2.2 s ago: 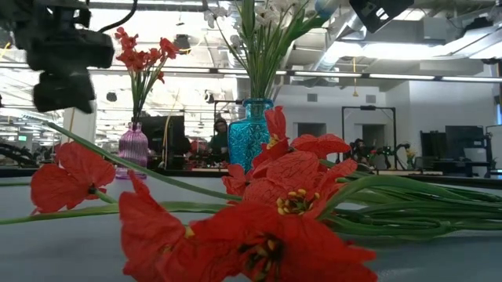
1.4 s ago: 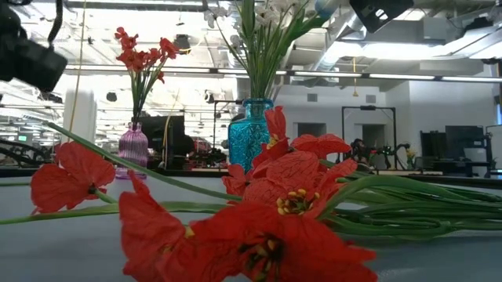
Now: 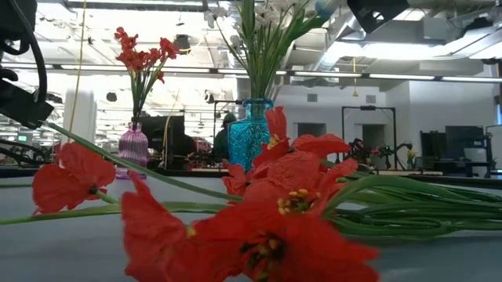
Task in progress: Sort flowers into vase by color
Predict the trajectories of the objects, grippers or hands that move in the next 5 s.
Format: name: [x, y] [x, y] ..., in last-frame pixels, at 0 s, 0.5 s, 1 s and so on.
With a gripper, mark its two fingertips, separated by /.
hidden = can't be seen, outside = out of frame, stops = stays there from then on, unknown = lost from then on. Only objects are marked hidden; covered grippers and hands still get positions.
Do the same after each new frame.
red tulip with green leaf: [16, 186] [46, 133] [69, 91] [63, 95] [63, 97] [63, 100] [63, 94] [322, 33] [312, 22] [287, 22] [263, 21]
robot's left gripper: outside [23, 138]/[23, 138] [80, 103]/[80, 103] [150, 85]/[150, 85] [178, 83]/[178, 83] [182, 80]/[182, 80] [196, 71]/[195, 59] [212, 54]/[204, 35] outside outside outside
robot's right gripper: outside/[362, 4] outside [394, 48]/[349, 29] [247, 55]/[235, 20] [221, 86]/[209, 54] [218, 84]/[212, 67] [229, 94]/[228, 93] [304, 19]/[303, 19] outside outside outside

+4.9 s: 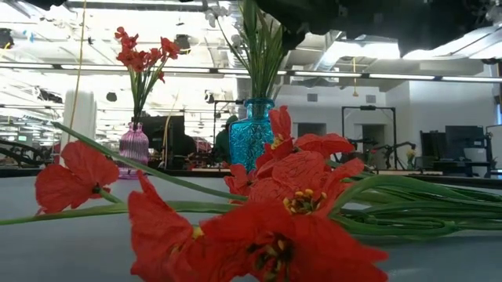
red tulip with green leaf: [268, 22] [252, 19] [234, 21] [160, 36] [147, 23] [147, 14] [138, 13] [124, 18] [121, 33] [115, 42] [110, 40]
robot's left gripper: outside outside outside [164, 9]/[164, 9] outside outside outside outside [124, 22]/[124, 22] [122, 41]/[122, 41] [114, 38]/[114, 38]
robot's right gripper: outside outside outside outside/[280, 13] [296, 21]/[278, 44] [294, 18]/[277, 41] [294, 16]/[277, 39] [293, 14]/[277, 38] [299, 19]/[280, 43] [309, 24]/[287, 48] [321, 25]/[295, 49]

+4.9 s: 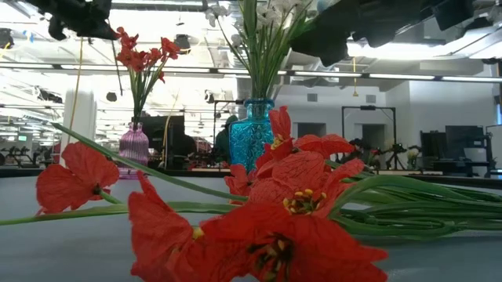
red tulip with green leaf: [112, 41] [108, 44] [110, 49] [109, 42] [111, 45] [112, 53] [113, 67] [122, 80] [123, 83] [123, 85] [123, 87]
small bunch of red flowers: [144, 74] [144, 74] [144, 74] [144, 74] [144, 75] [147, 76] [134, 71] [129, 70] [138, 71] [146, 72] [148, 74]
robot's left gripper: [117, 39]/[117, 39] [122, 59]/[122, 59] [126, 76]/[126, 76] [125, 62]/[125, 62] [124, 66]/[124, 66] [126, 78]/[126, 78] [126, 93]/[126, 93] [133, 104]/[133, 104] [137, 108]/[138, 108] [134, 115]/[139, 112] [129, 110]/[137, 107]

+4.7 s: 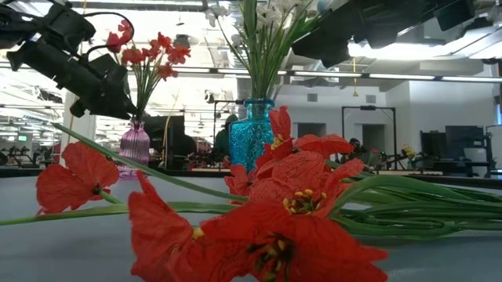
robot's left gripper: [130, 117]/[137, 113] [125, 109]/[132, 105] [124, 107]/[130, 100] [126, 96]/[129, 83] [124, 47]/[115, 24] [118, 24]/outside [160, 36]/[134, 9] [163, 53]/[136, 27] [165, 51]/[139, 24] [172, 30]/outside outside
robot's right gripper: [321, 30]/[295, 53] [321, 29]/[295, 53] [324, 26]/[297, 52] outside/[318, 2] outside outside outside outside/[469, 219] outside outside outside

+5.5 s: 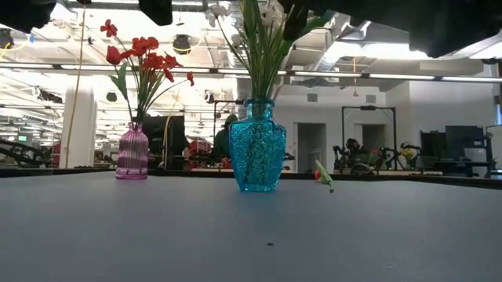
large bunch of red poppies: hidden [276, 20] [253, 17] [227, 15] [187, 14] [152, 21] [128, 31] [118, 38] [118, 41] [126, 41] [133, 41]
robot's left gripper: outside outside outside outside outside outside [131, 24]/[131, 24] [120, 34]/[120, 34] [123, 53]/[123, 53] [136, 42]/[136, 42] [135, 51]/[135, 51]
robot's right gripper: outside outside [223, 5]/[223, 6] outside/[224, 4] outside/[252, 7] outside/[274, 16] [283, 16]/[273, 33] [283, 16]/[273, 33] [283, 17]/[273, 33] [279, 19]/[271, 35] [282, 28]/[273, 43]

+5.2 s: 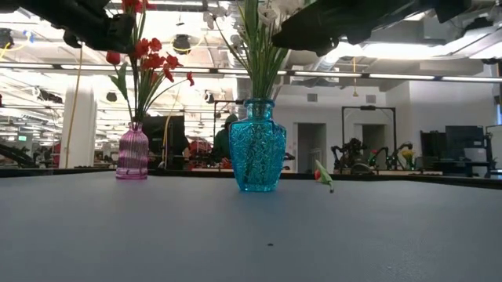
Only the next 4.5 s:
red tulip with green leaf: [122, 89] [122, 89] [122, 89] [121, 87] [119, 86] [111, 79] stops
large bunch of red poppies: [136, 41] [135, 51] [139, 62] [143, 75] [147, 83] [141, 81] stops
robot's left gripper: [137, 53]/[137, 53] [131, 66]/[131, 66] [135, 87]/[135, 87] [138, 109]/[138, 109] [136, 114]/[138, 115] [129, 106]/[136, 106] [137, 88]/[143, 85] [138, 64]/[140, 55] [158, 41]/[157, 29] [210, 70]/[212, 64]
robot's right gripper: [283, 30]/[274, 44] [284, 33]/[275, 46] [287, 30]/[277, 44] [293, 31]/[281, 45] [297, 40]/[284, 52] [334, 36]/[318, 52] [344, 36]/[328, 53] [373, 80]/[358, 89] [362, 135]/[368, 136] [332, 166]/[346, 168]

